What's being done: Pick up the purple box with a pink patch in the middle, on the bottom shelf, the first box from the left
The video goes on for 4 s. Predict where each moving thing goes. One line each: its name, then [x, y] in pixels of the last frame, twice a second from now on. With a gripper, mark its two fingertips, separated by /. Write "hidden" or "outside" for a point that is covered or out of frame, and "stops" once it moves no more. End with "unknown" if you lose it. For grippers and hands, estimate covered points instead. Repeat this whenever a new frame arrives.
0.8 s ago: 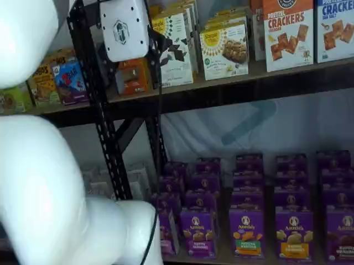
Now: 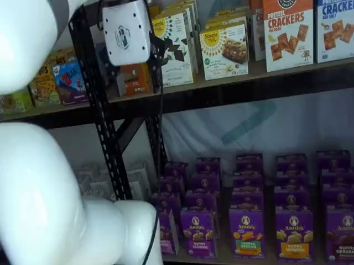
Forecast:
gripper: [123, 91]/[155, 88] [130, 106]/[161, 104] [137, 125]/[166, 124] [143, 145]/[170, 144] [149, 165]/[175, 165] [156, 185]/[181, 185] [160, 201]/[184, 201] [161, 209]/[183, 209] [161, 218]/[182, 217]

